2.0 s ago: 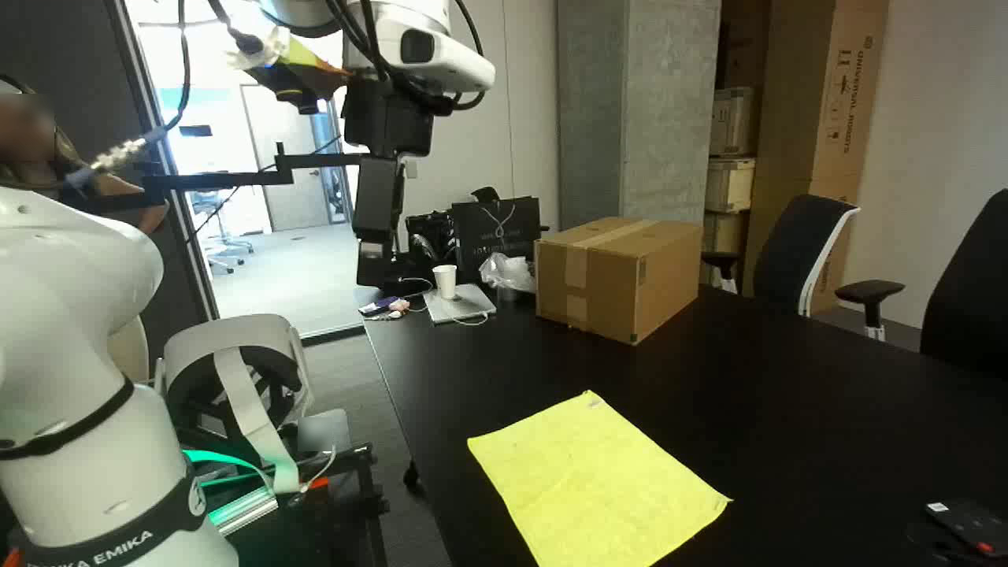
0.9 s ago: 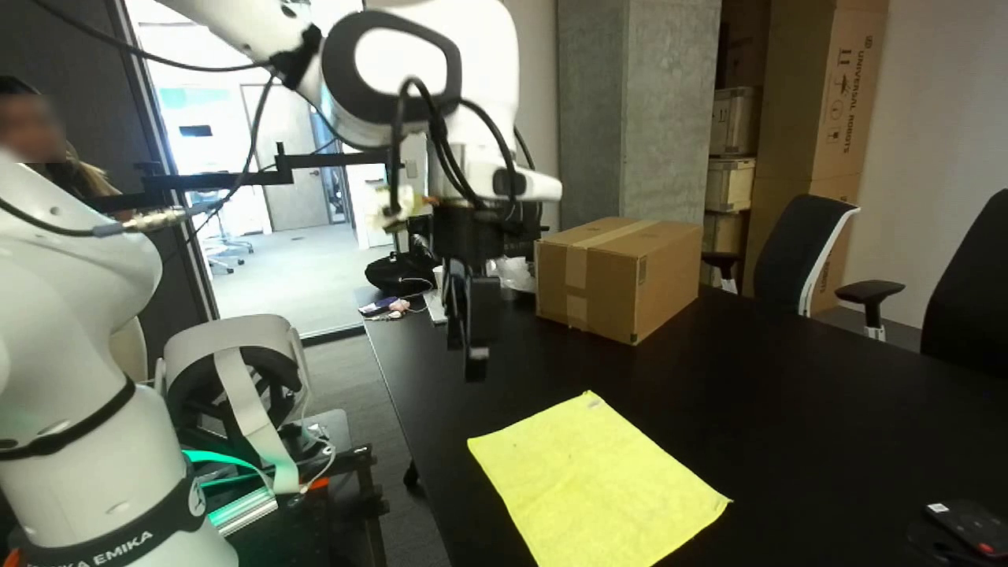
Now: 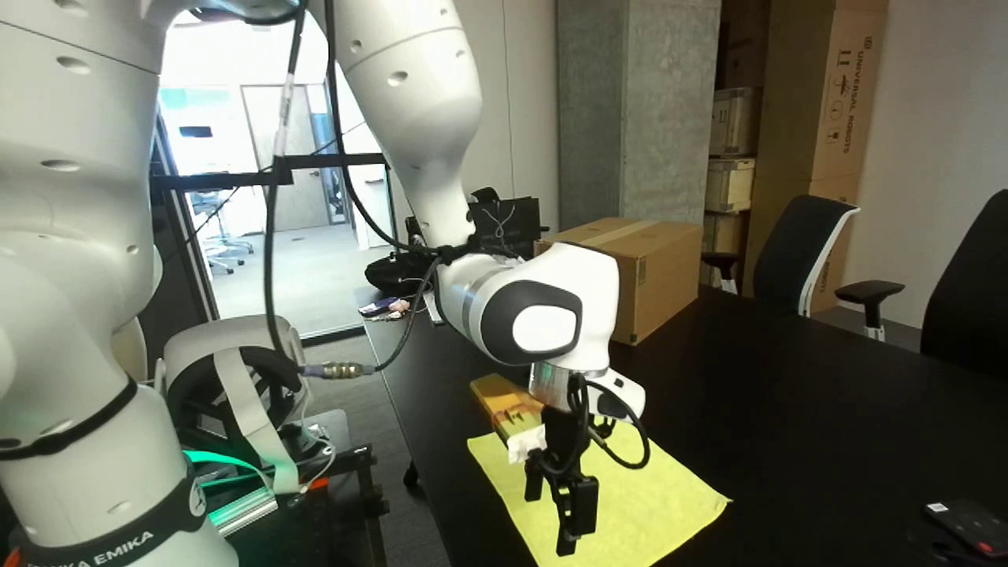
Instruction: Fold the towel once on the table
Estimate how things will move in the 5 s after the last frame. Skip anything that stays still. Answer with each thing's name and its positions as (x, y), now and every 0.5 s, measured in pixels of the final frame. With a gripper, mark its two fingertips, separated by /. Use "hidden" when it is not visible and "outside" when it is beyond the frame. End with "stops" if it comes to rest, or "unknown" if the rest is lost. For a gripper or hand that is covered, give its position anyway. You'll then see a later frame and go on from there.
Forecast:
yellow towel: (592, 487) (592, 487) (592, 487) (595, 487) (596, 489) (597, 491) (599, 496) (599, 501) (608, 496) (618, 490) (628, 485)
gripper: (566, 551)/(534, 502) outside/(559, 534) outside/(574, 549) outside/(584, 550) outside/(579, 559) outside/(572, 561) outside outside (576, 551)/(575, 549) (622, 510)/(622, 508) (675, 482)/(674, 481)

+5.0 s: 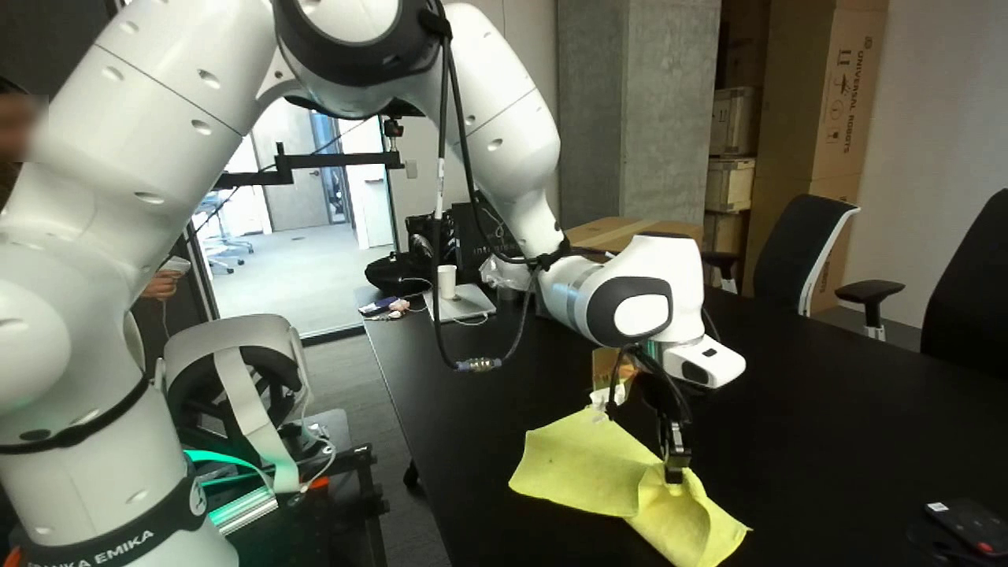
gripper: (675, 482)/(674, 481) (707, 475)/(705, 461) (678, 471)/(672, 438) (590, 479)/(575, 449) (568, 481)/(542, 457) (553, 476)/(521, 452) (557, 489)/(523, 462) (555, 497)/(520, 469) (558, 496)/(524, 468) (559, 498)/(525, 470) (554, 494)/(535, 479)

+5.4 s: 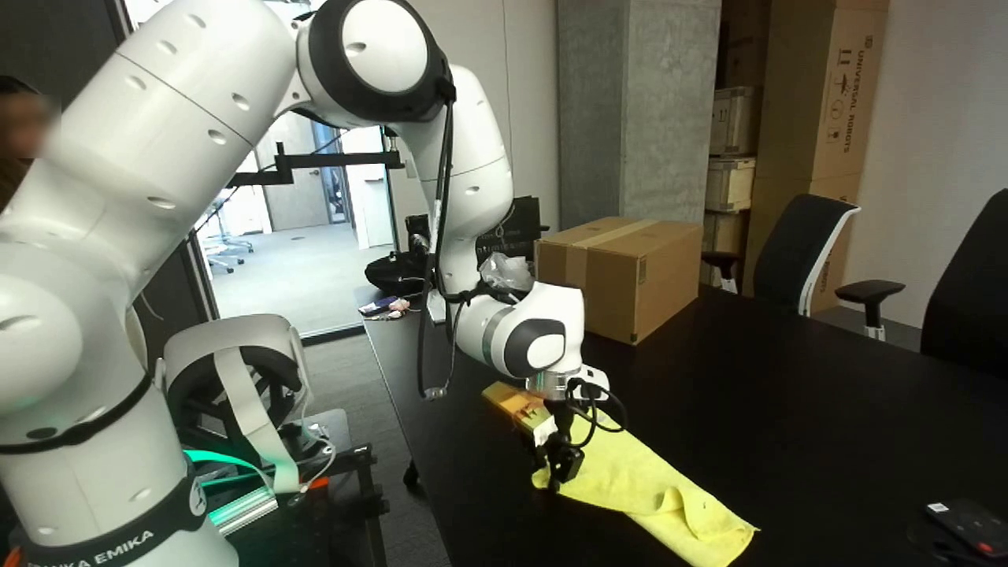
gripper: (555, 493)/(542, 482) (561, 476)/(560, 475) (585, 449)/(583, 449) (609, 410)/(607, 410) (615, 435)/(614, 435) (618, 418)/(615, 417) (638, 401)/(617, 395) (664, 400)/(632, 388) (638, 395)/(607, 382) (576, 358)/(551, 343) (524, 308)/(504, 293)

